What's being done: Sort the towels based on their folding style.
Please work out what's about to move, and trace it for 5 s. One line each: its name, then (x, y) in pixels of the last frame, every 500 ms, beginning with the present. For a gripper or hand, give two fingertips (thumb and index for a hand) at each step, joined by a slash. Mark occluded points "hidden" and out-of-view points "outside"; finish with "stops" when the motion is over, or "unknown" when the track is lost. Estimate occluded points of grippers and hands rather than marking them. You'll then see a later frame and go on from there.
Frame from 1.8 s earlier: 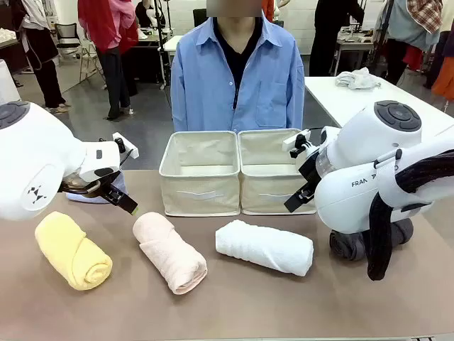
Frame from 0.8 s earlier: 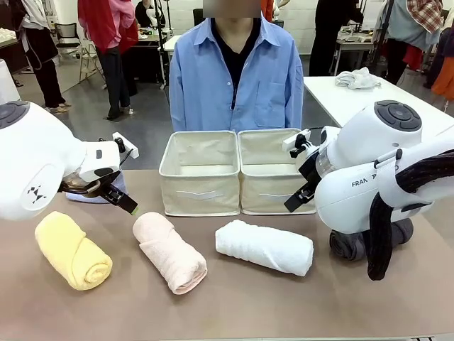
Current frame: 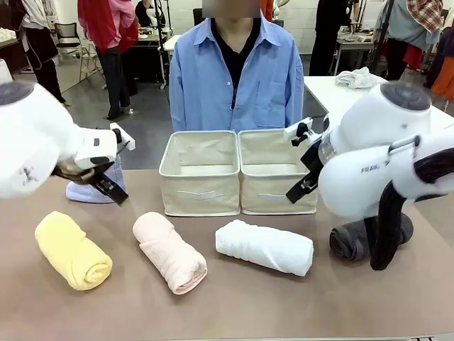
hand on the left: outside outside outside outside outside outside outside outside outside (168, 110)/(161, 116) (126, 175)/(104, 185)
robot's left gripper: (122, 203)/(100, 186) (102, 137)/(76, 116) (98, 115)/(71, 94) (102, 118)/(85, 104) (26, 87)/(51, 88) outside/(1, 81) outside outside outside stops
robot's right gripper: (315, 183)/(291, 200) (343, 117)/(311, 135) (346, 103)/(313, 121) (340, 112)/(315, 121) (383, 85)/(398, 75) (418, 87)/(431, 73) (436, 87)/(446, 76) (437, 104)/(446, 94) stops

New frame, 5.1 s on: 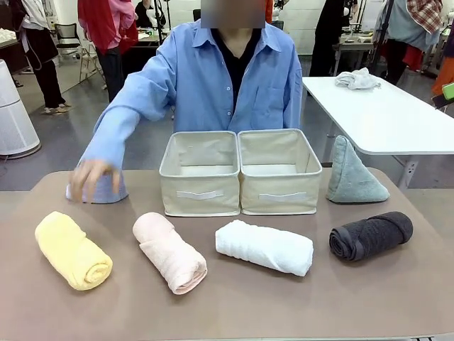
yellow rolled towel: (73, 251) (73, 251) (123, 191) (172, 131) (220, 131) (268, 145) (275, 155) (272, 161) stops
hand on the left: (116, 192)/(89, 202) (96, 239)/(55, 269) (132, 179)/(108, 202) (167, 119)/(160, 135) (218, 119)/(218, 135) (272, 135)/(278, 152) (282, 149)/(289, 165) (280, 156)/(289, 170) (278, 144)/(285, 155) (253, 112)/(255, 118) (193, 92)/(194, 98)
robot's right gripper: (435, 104)/(443, 95) (438, 103)/(445, 94) (419, 113)/(409, 124) (395, 129)/(389, 141) (392, 123)/(389, 136) (420, 101)/(425, 120) (423, 101)/(429, 121) (361, 110)/(365, 128) (361, 106)/(366, 125) (350, 123)/(357, 140) (347, 137)/(355, 153)

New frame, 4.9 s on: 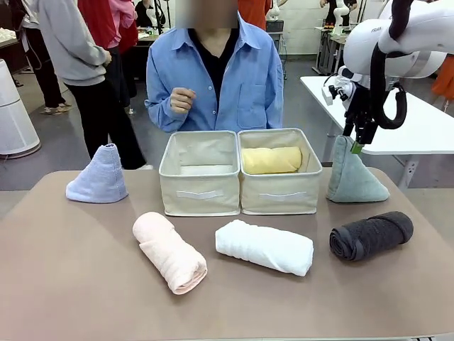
white rolled towel: (265, 247) (265, 247) (265, 247) (265, 247) (265, 247) (265, 247) (265, 247) (272, 213) (279, 139) (276, 154) (274, 170)
green triangular folded towel: (353, 175) (353, 175) (353, 174) (351, 170) (363, 125) (368, 110) (420, 111) (453, 115) (453, 121) (453, 114) (371, 99)
hand on the left: (193, 92)/(194, 98) (193, 93)/(194, 98) (196, 95)/(198, 101) (212, 94)/(213, 99) (217, 95)/(217, 101) (246, 117)/(253, 121) (273, 192)/(287, 209) (285, 195)/(300, 217) (291, 114)/(306, 125) (285, 142)/(293, 158) (282, 162)/(291, 173)
robot's right gripper: (348, 136)/(356, 153) (343, 144)/(348, 158) (343, 154)/(344, 156) (344, 149)/(346, 152) (356, 108)/(358, 111) (363, 79)/(364, 83) (426, 71)/(428, 76) outside outside outside (366, 69)/(367, 74)

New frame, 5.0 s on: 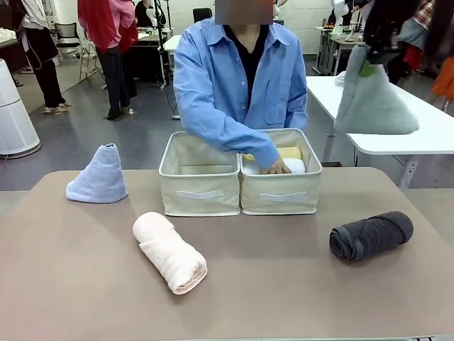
dark gray rolled towel: (371, 236) (371, 236) (371, 236) (371, 236) (371, 236) (371, 236) (371, 236) (371, 236) (371, 236) (372, 239) (334, 161)
green triangular folded towel: (371, 99) (369, 95) (369, 96) (369, 97) (319, 95) (257, 94) (239, 94) (216, 114) (199, 136) (190, 152) (197, 160)
hand on the left: (282, 162)/(291, 173) (283, 162)/(293, 174) (280, 151)/(289, 162) (247, 103)/(252, 110) (218, 83)/(220, 88) (207, 84)/(209, 90) (214, 84)/(216, 90) (229, 86)/(231, 90) (242, 85)/(244, 89) (248, 85)/(250, 90) (244, 97)/(246, 102)
hand on the right: outside (269, 129)/(274, 129) outside outside outside outside outside (326, 118)/(327, 121) (352, 185)/(364, 203) (367, 220)/(383, 248) (336, 149)/(338, 167)
robot's right gripper: (366, 69)/(367, 74) (358, 67)/(360, 72) (358, 67)/(360, 72) (359, 68)/(360, 73) (336, 67)/(338, 72) (243, 65)/(243, 70) (224, 68)/(225, 73) (208, 85)/(209, 90) (179, 107)/(180, 111) (176, 128)/(178, 132) (185, 135)/(186, 139)

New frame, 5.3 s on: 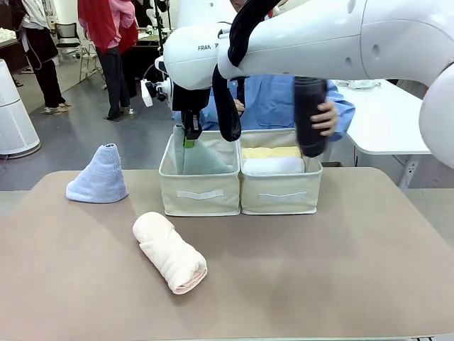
dark gray rolled towel: (311, 114) (280, 164) (277, 183) stops
green triangular folded towel: (201, 165) (201, 177) (199, 178) (199, 179) (197, 178) stops
hand on the left: (241, 104)/(244, 109) (242, 118)/(250, 124) (243, 127)/(252, 134) (244, 128)/(253, 136) (244, 128)/(253, 136) (244, 128)/(253, 137) (243, 126)/(251, 135) (237, 114)/(243, 121) (230, 103)/(234, 108) (222, 100)/(225, 105) (219, 100)/(222, 105)
hand on the right: (318, 107)/(311, 119) (277, 154)/(274, 173) (267, 174)/(267, 186) (255, 174)/(260, 185) (249, 173)/(256, 184) (249, 173)/(258, 184) (250, 173)/(260, 183) outside outside outside outside
robot's right gripper: (188, 141)/(188, 145) (189, 157)/(189, 160) (187, 160)/(187, 163) (186, 154)/(188, 167) (185, 154)/(187, 167) (185, 149)/(188, 167) (182, 126)/(185, 145) (199, 98)/(202, 120) (326, 125)/(328, 152) (403, 157)/(396, 183) (396, 153)/(391, 180)

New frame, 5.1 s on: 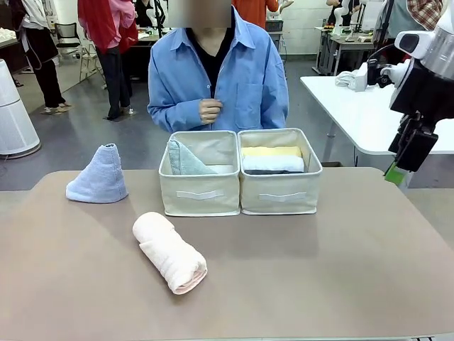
pink rolled towel: (170, 253) (170, 253) (170, 253) (170, 253) (170, 253) (170, 253) (170, 247) (169, 219) (169, 190) (190, 160) (279, 134)
hand on the left: (219, 100)/(221, 105) (230, 100)/(233, 105) (239, 99)/(242, 104) (240, 99)/(244, 104) (241, 99)/(245, 104) (239, 99)/(242, 103) (236, 98)/(238, 103) (233, 100)/(236, 105) (231, 102)/(235, 106) (232, 104)/(236, 108) (243, 107)/(248, 112)
hand on the right: outside outside outside outside outside outside (232, 97)/(229, 96) (203, 108)/(197, 112) (174, 119)/(164, 129) (175, 123)/(163, 136) (273, 104)/(264, 114)
robot's left gripper: outside outside outside outside outside outside (38, 121)/(49, 110) (76, 153)/(91, 135) (83, 164)/(97, 144) stops
robot's right gripper: (396, 153)/(391, 180) (424, 102)/(439, 126) outside outside stops

